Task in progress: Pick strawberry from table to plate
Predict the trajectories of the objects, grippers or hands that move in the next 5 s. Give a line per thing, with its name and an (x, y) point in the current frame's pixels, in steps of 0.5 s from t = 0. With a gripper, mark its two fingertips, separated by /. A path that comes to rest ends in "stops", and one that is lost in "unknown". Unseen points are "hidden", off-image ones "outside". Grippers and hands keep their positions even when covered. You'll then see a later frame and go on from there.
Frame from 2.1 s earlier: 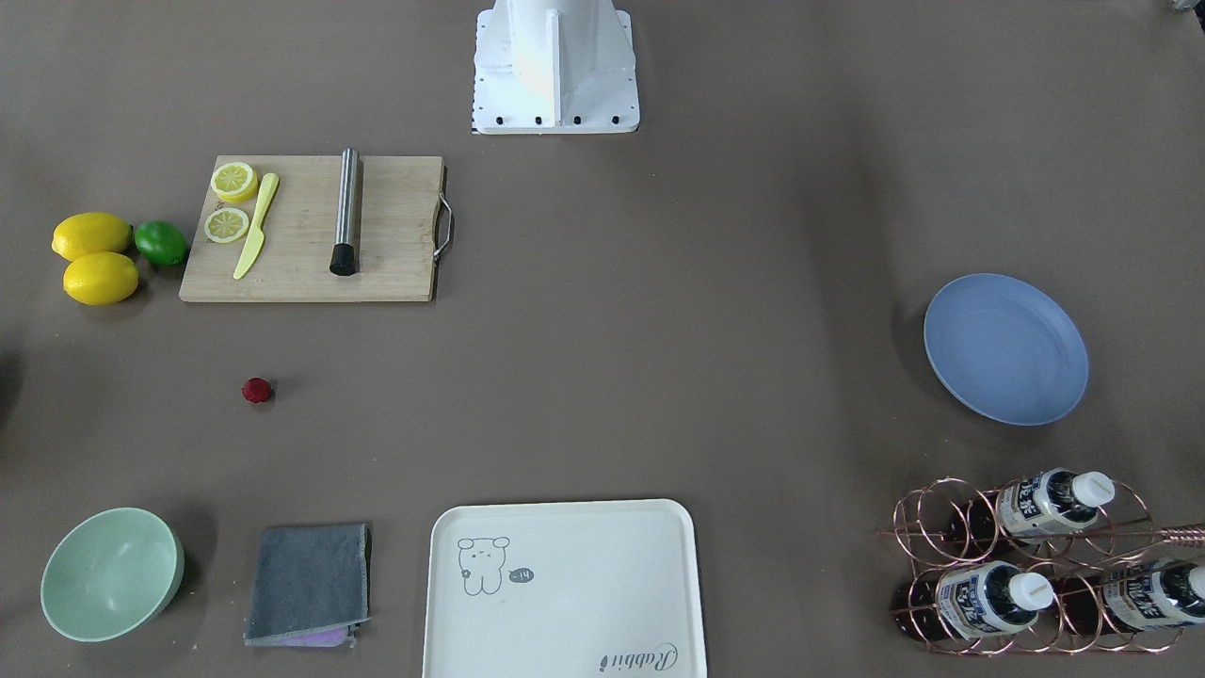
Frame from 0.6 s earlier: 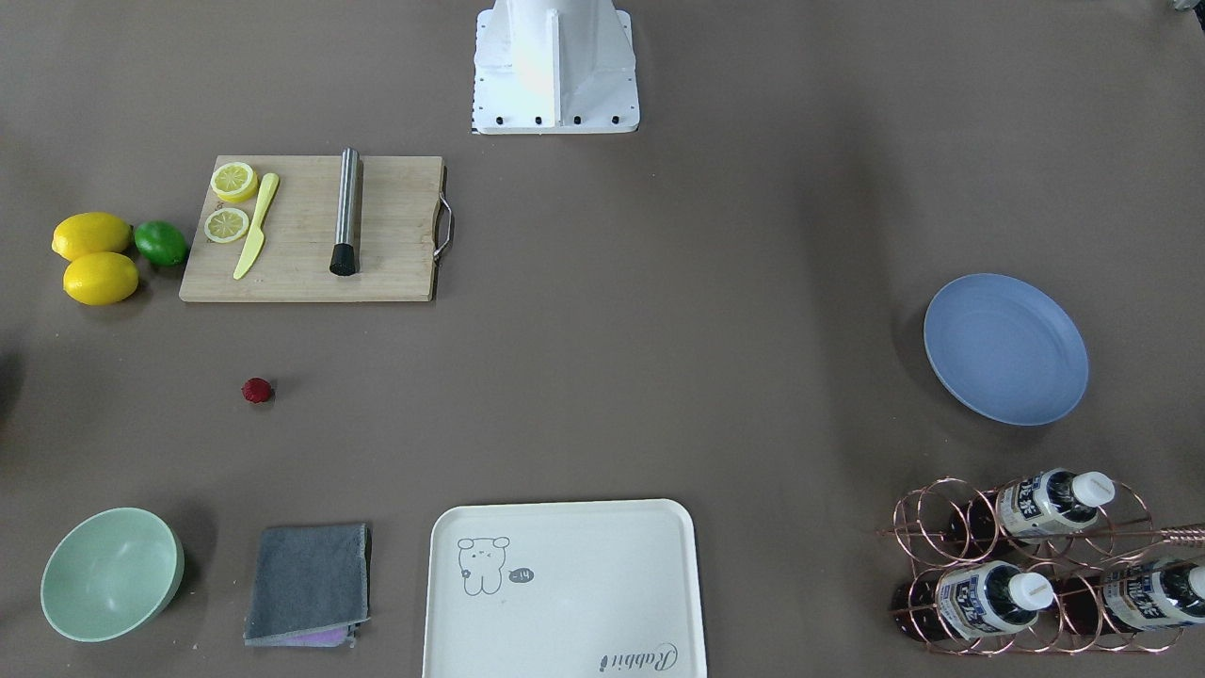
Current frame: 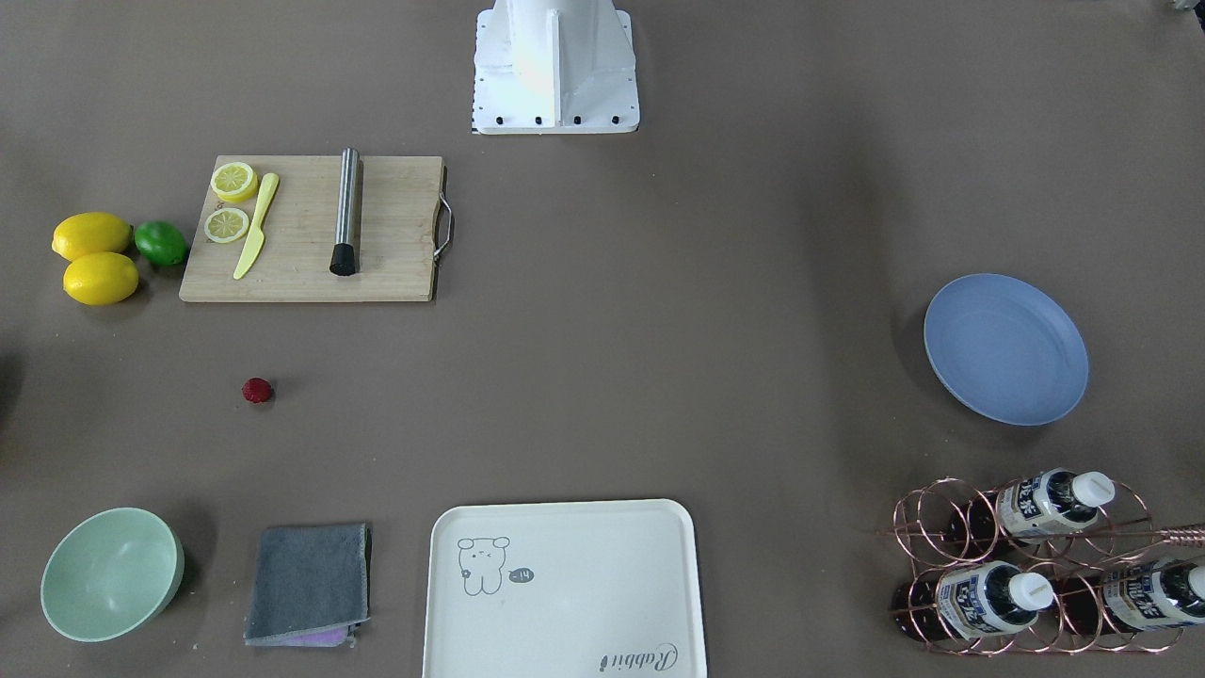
blue plate: (1005, 348) (1005, 348) (1005, 348) (1005, 348) (1005, 348) (1005, 348) (1005, 348) (1005, 348) (1000, 349) (977, 353) (954, 357)
robot's left gripper: outside outside outside outside outside/(1157, 339) (1168, 367)/(1107, 356) (1144, 362)/(1090, 352) (1123, 360)/(1079, 349) (1099, 359)/(1064, 349) (1072, 356)/(1062, 353) (1043, 358)/(1041, 357)
robot's right gripper: outside outside outside (79, 335)/outside (162, 340)/(81, 354) (175, 333)/(94, 349) (184, 329)/(101, 346) (187, 329)/(104, 346) (187, 330)/(105, 347) (187, 330)/(105, 347) (196, 328)/(115, 344)

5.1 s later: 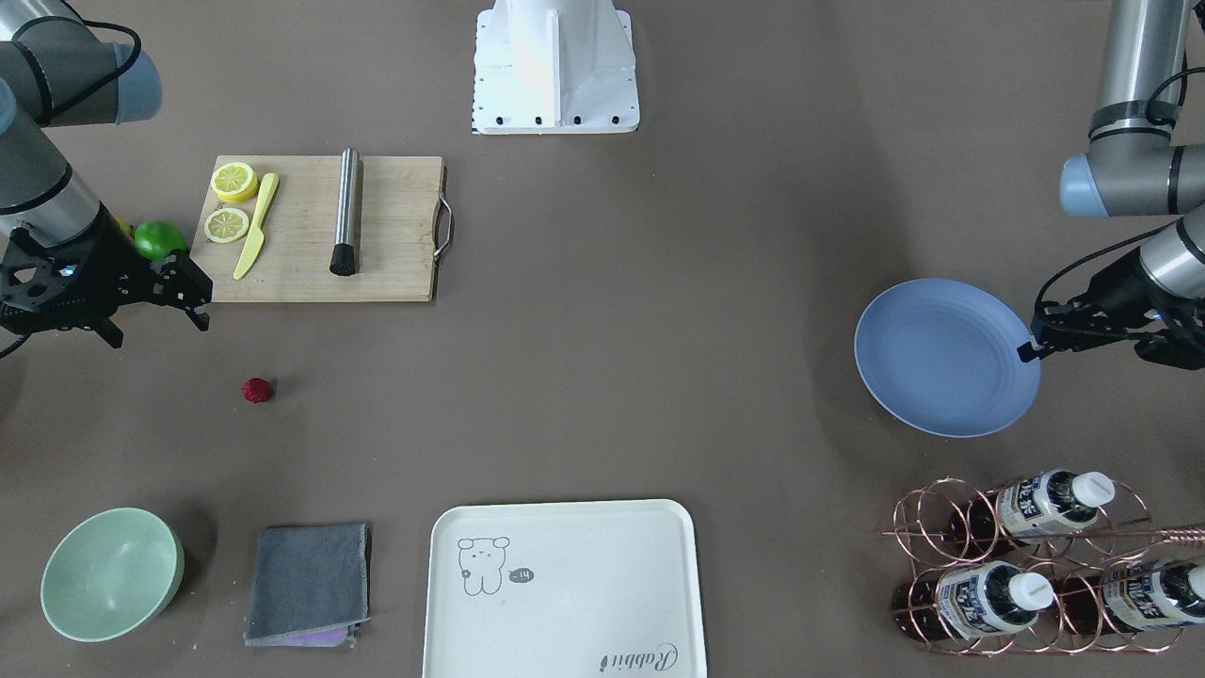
blue plate: (947, 358) (802, 374) (680, 353) (573, 308) (557, 302) stops
red strawberry: (258, 390) (258, 390) (258, 390) (258, 390) (258, 390) (258, 390) (257, 390) (257, 389) (303, 382) (359, 364) (431, 331)
robot's left gripper: (1022, 357)/(1019, 356) (889, 367)/(887, 367) (725, 356)/(723, 356) (647, 297)/(644, 297) (640, 284)/(625, 282) (664, 277)/(609, 272) (665, 279)/(609, 273) (704, 288)/(646, 281) (935, 326)/(871, 317) outside/(1126, 309) outside
robot's right gripper: (205, 327)/(125, 342) (248, 337)/(172, 349) (250, 343)/(175, 354) (268, 339)/(199, 347) (290, 355)/(227, 360) (298, 388)/(236, 394) (282, 389)/(225, 394) (269, 390)/(245, 391) (299, 384)/(275, 385) (389, 363)/(365, 362) (512, 304)/(489, 303)

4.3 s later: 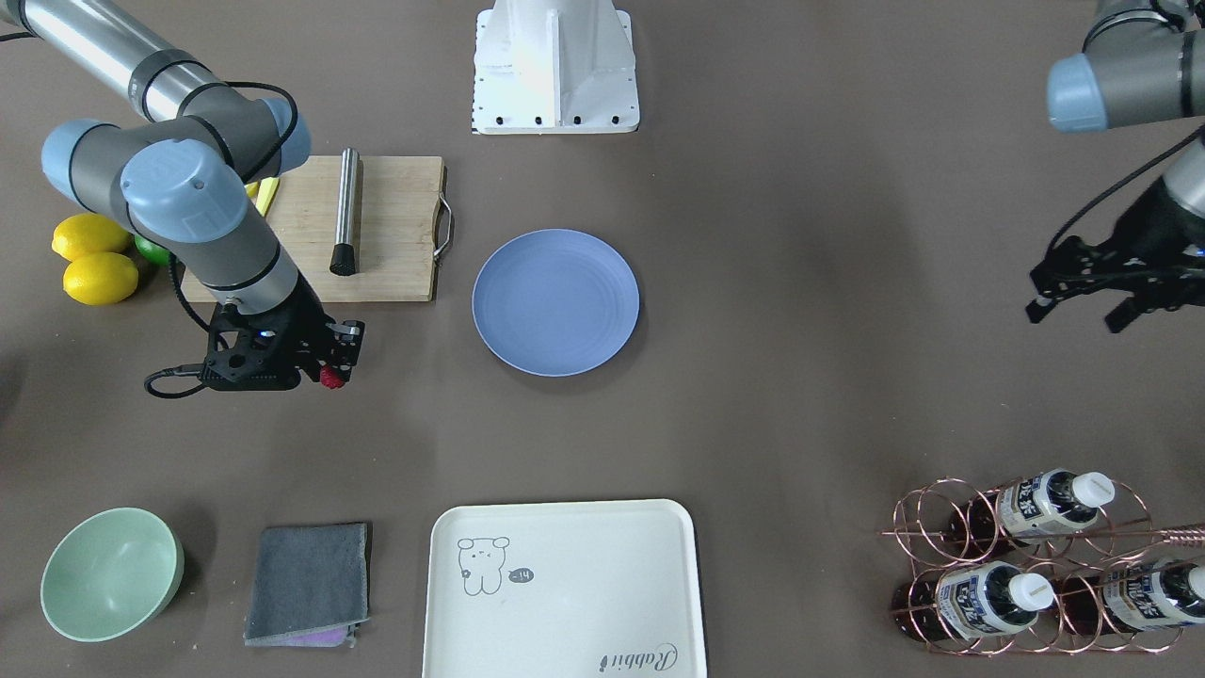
red strawberry: (331, 377) (403, 344) (474, 311) (546, 279) (553, 287) (557, 297) (561, 308) stops
robot's left gripper: (1100, 330)/(1026, 320) outside outside outside outside outside outside outside outside stops
robot's right gripper: (346, 376)/(322, 377) (470, 328)/(446, 328) (544, 280)/(522, 279) (559, 280)/(538, 279) (569, 308)/(547, 306) (570, 313)/(548, 312) (583, 312)/(531, 310) (550, 341)/(481, 340) (375, 354)/(294, 360) (61, 342)/outside outside

